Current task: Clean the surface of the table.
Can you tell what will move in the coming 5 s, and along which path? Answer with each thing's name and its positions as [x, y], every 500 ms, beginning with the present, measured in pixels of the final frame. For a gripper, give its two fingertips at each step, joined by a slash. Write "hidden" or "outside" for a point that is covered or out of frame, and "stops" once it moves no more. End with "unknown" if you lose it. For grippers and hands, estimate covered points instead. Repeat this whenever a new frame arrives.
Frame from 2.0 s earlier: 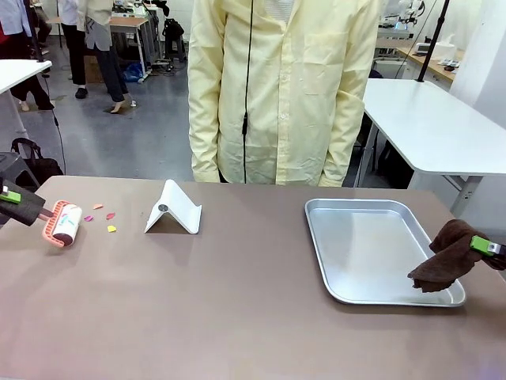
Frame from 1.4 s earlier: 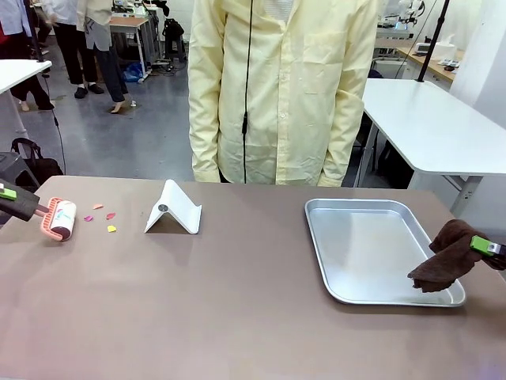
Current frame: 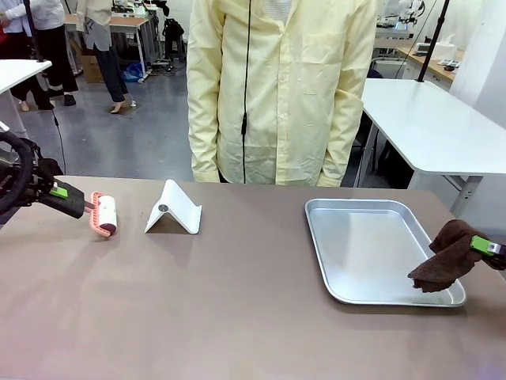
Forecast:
lint roller with black handle: [80, 207] [88, 206] [77, 198] [32, 161] [2, 142] [1, 149] [2, 151] [6, 161] [21, 177] [35, 192] [41, 196]
robot's left gripper: [64, 197]/[59, 202] [74, 196]/[68, 201] [69, 195]/[63, 201] outside outside outside outside outside [12, 186]/[10, 194] [16, 193]/[13, 200] [13, 186]/[11, 194]

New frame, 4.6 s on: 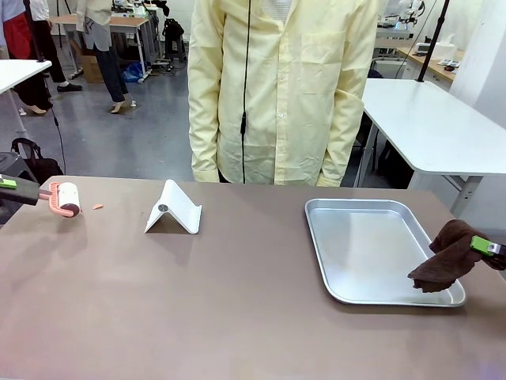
lint roller with black handle: [38, 196] [41, 196] [46, 196] [55, 197] [73, 195] [104, 187] [28, 107] hidden hidden hidden hidden
brown cloth: [452, 256] [452, 256] [452, 256] [452, 256] [452, 256] [452, 256] [452, 256] [452, 256] [452, 256] [452, 256] [441, 228]
orange paper scrap: [98, 207] [98, 207] [98, 207] [98, 207] hidden [133, 187] hidden hidden hidden hidden hidden
robot's left gripper: [15, 188]/[12, 196] [15, 187]/[12, 194] [26, 190]/[24, 197] [33, 192]/[30, 198] [53, 188]/[50, 195] [89, 179]/[85, 185] outside outside outside outside outside

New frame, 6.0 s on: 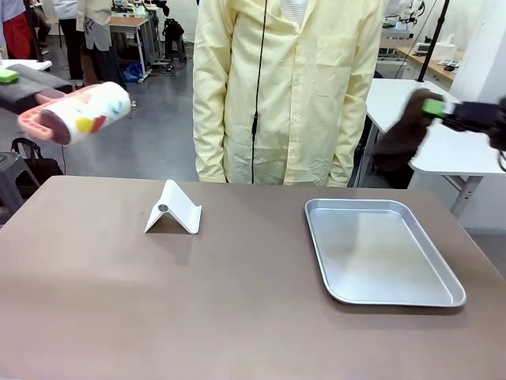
lint roller with black handle: [57, 102] [85, 125] [114, 148] [120, 153] [133, 155] [152, 171] [164, 181] [176, 194] [186, 198] stops
brown cloth: [406, 131] [348, 164] [291, 196] [283, 199] [278, 209] [275, 218] [275, 230] [273, 231] stops
orange paper scrap: [83, 97] [118, 129] [153, 161] [160, 168] [172, 170] [184, 186] [191, 194] [198, 206] [206, 208] stops
robot's left gripper: [11, 79]/[17, 95] [73, 101]/[71, 111] [97, 131]/[92, 139] [101, 134]/[97, 141] [112, 133]/[107, 140] [144, 153]/[137, 158] [154, 159]/[146, 164] [171, 172]/[163, 176] [181, 180]/[173, 183] [185, 178]/[177, 181] [180, 179]/[172, 182]
robot's right gripper: [423, 106]/[424, 106] [327, 141]/[328, 140] [289, 169]/[289, 168] [283, 178]/[282, 177] [280, 181]/[279, 180] [269, 188]/[267, 187] [273, 209]/[271, 209] stops

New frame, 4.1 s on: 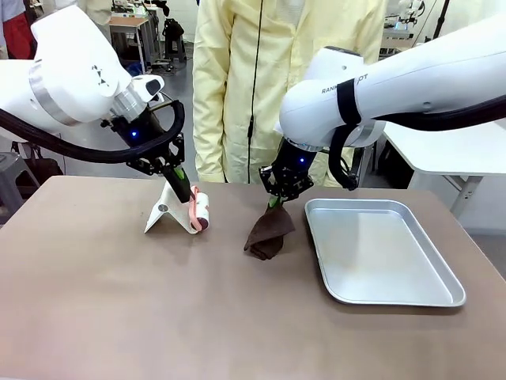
robot's left gripper: [183, 179]/[175, 182] [185, 179]/[177, 182] [179, 179]/[171, 182] [180, 180]/[172, 183] [186, 174]/[161, 184] [182, 175]/[161, 183] [173, 163]/[141, 176] [133, 134]/[101, 154] [37, 111]/[29, 156] [46, 106]/[52, 152] [56, 102]/[62, 146]
robot's right gripper: [274, 206]/[272, 206] [274, 207]/[272, 206] [274, 206]/[272, 206] [275, 205]/[273, 205] [283, 206]/[262, 202] [284, 207]/[256, 201] [288, 209]/[256, 202] [307, 209]/[274, 201] [328, 203]/[307, 183] [332, 179]/[340, 162] [334, 179]/[359, 169]

